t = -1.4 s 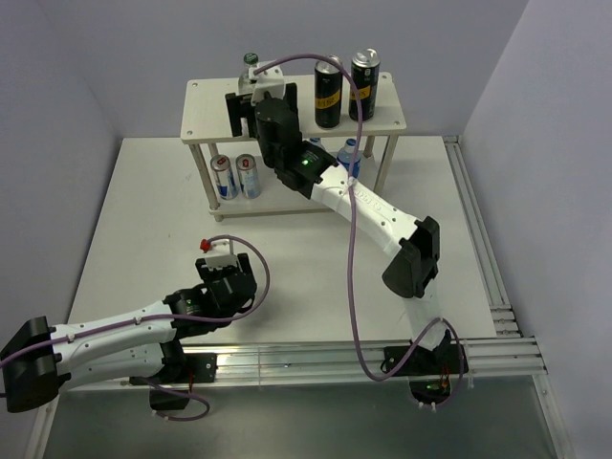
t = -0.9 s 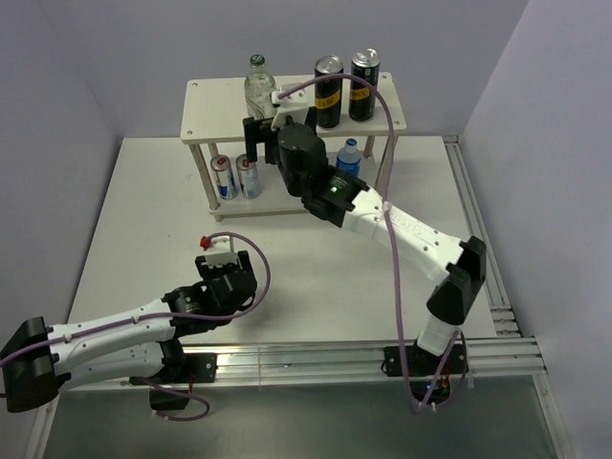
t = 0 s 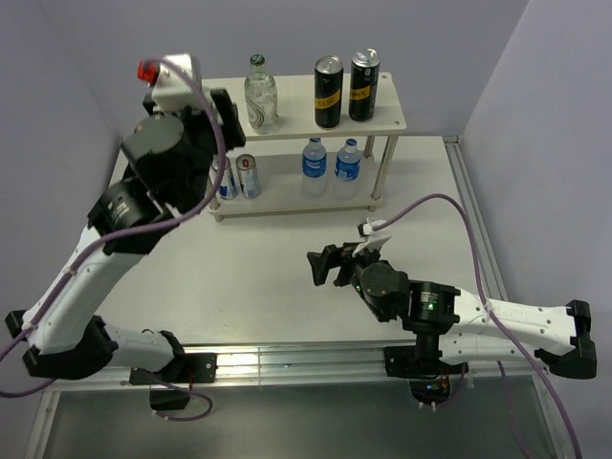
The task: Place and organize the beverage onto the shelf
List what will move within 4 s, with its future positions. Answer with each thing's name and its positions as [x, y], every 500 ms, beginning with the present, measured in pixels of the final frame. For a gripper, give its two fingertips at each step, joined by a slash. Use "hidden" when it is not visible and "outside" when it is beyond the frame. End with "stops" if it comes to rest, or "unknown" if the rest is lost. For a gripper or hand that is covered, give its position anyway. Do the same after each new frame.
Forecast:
clear glass bottle with green cap: [261, 98] [272, 90] stops
robot's left gripper: [198, 108]/[235, 105] [204, 83]/[235, 87] [205, 92]/[234, 94] [218, 92]/[246, 93] [222, 91]/[249, 93] [222, 90]/[260, 94] [214, 108]/[253, 113] [208, 151]/[246, 155] [177, 199]/[215, 202]
robot's right gripper: [309, 252]/[342, 244] [334, 272]/[365, 268] [339, 273]/[370, 270] [339, 276]/[370, 273] [340, 277]/[370, 275] [341, 277]/[371, 275] [340, 277]/[371, 275] [340, 277]/[371, 275] [386, 208]/[418, 205]

